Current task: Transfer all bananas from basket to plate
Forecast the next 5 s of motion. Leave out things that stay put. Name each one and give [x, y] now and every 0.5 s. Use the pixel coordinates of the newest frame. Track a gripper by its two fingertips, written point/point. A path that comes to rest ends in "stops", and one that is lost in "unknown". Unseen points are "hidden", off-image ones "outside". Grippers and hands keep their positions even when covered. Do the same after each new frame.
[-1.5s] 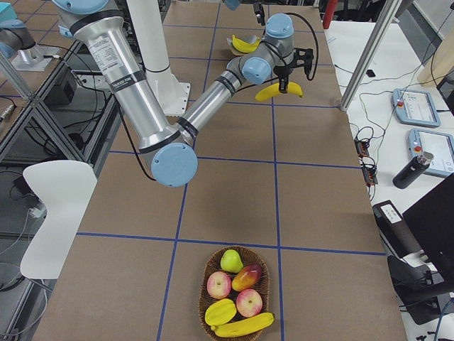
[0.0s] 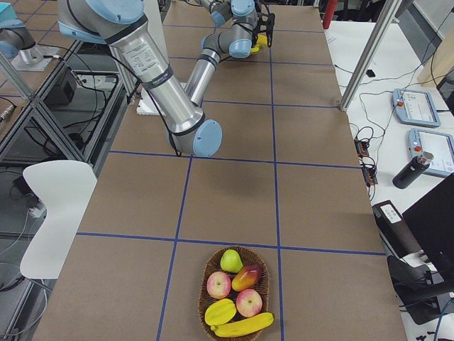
robot's left gripper: [245, 44]/[239, 36] [240, 46]/[235, 39] [239, 45]/[236, 41] [239, 47]/[237, 43] [237, 46]/[235, 44] [236, 45]/[233, 46] [237, 46]/[234, 48] [243, 43]/[236, 46] [250, 34]/[242, 37] [255, 24]/[247, 26] [256, 24]/[248, 26]
robot's right gripper: [256, 36]/[254, 44] [253, 32]/[252, 41] [254, 28]/[253, 41] [264, 34]/[262, 54] [275, 74]/[275, 92] [279, 108]/[282, 125] [280, 124]/[285, 143] [282, 126]/[287, 145] [283, 127]/[287, 147] [277, 156]/[286, 176] [267, 218]/[280, 241]

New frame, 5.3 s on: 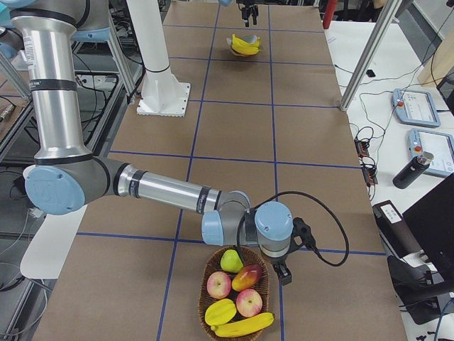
yellow banana: [243, 326] [243, 326] [243, 326] [243, 326] [243, 326] [242, 326] [240, 327] [242, 327] [245, 328] [248, 328] [271, 316]
robot's right gripper: [269, 252]/[282, 278] [268, 294]/[280, 324] [265, 312]/outside [268, 309]/[272, 340] [269, 304]/[273, 330] [268, 314]/[271, 338] [266, 314]/[268, 331] [266, 313]/[267, 326] [268, 312]/[270, 324] [276, 313]/[279, 325] [292, 316]/[294, 328]

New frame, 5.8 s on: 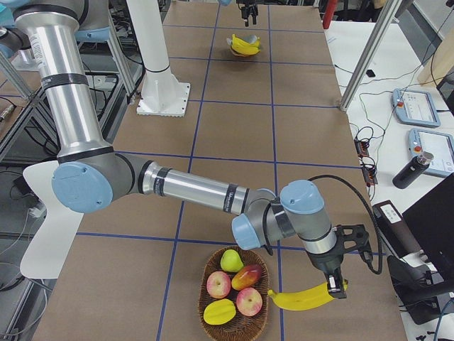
yellow banana: [307, 298] [316, 241] [325, 184] [306, 132] [282, 82] [268, 64] [256, 51] [246, 40] [247, 38] stops
robot's left gripper: [256, 23]/[249, 25] [256, 24]/[249, 26] [258, 24]/[253, 26] [262, 24]/[257, 25] [267, 23]/[265, 21] [265, 26]/[265, 22] [260, 31]/[259, 26] [252, 38]/[250, 33] [248, 41]/[245, 36] stops
robot's right gripper: [340, 285]/[343, 297] [362, 233]/[362, 244] [358, 176]/[356, 185] [333, 124]/[329, 132] [301, 79]/[297, 85] [278, 55]/[275, 62] [265, 41]/[263, 48] [262, 35]/[259, 42] [261, 33]/[259, 40] [261, 31]/[258, 40] [263, 20]/[259, 40]

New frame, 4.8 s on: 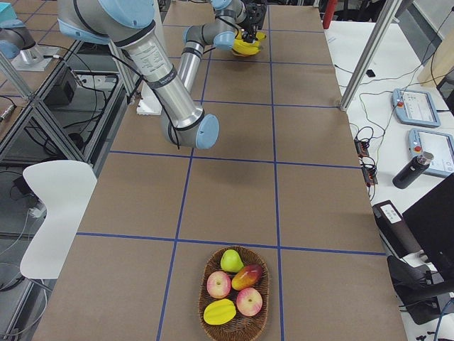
robot's left gripper: [246, 41]/[245, 38] [249, 39]/[248, 37] [249, 33]/[247, 33] [249, 31]/[245, 32] [254, 32]/[249, 34] [260, 34]/[254, 36] [260, 35]/[254, 37] [260, 35]/[250, 38] [259, 34]/[246, 38] [259, 31]/[248, 33] [267, 13]/[260, 18]
robot's right gripper: [261, 21]/[257, 39] [270, 31]/[266, 51] [281, 67]/[278, 85] [285, 90]/[285, 109] [285, 99]/[286, 118] [285, 105]/[286, 124] [287, 107]/[288, 126] [288, 107]/[289, 126] [287, 106]/[289, 125] [289, 112]/[291, 132] [284, 144]/[290, 164]

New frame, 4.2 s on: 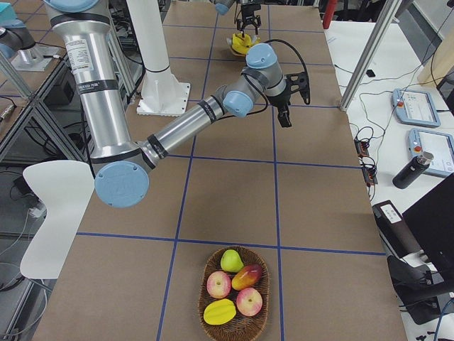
robot's left gripper: [258, 34]/[245, 36] [263, 24]/[255, 27] [269, 2]/[262, 8] outside outside outside outside outside outside outside outside
robot's right gripper: [288, 106]/[289, 126] [288, 126]/[291, 146] [279, 163]/[289, 182] [264, 199]/[275, 221] [252, 215]/[259, 238] [251, 215]/[255, 239] [251, 215]/[256, 239] [250, 214]/[255, 238] [249, 214]/[254, 238] [250, 212]/[255, 236] [250, 209]/[255, 233]

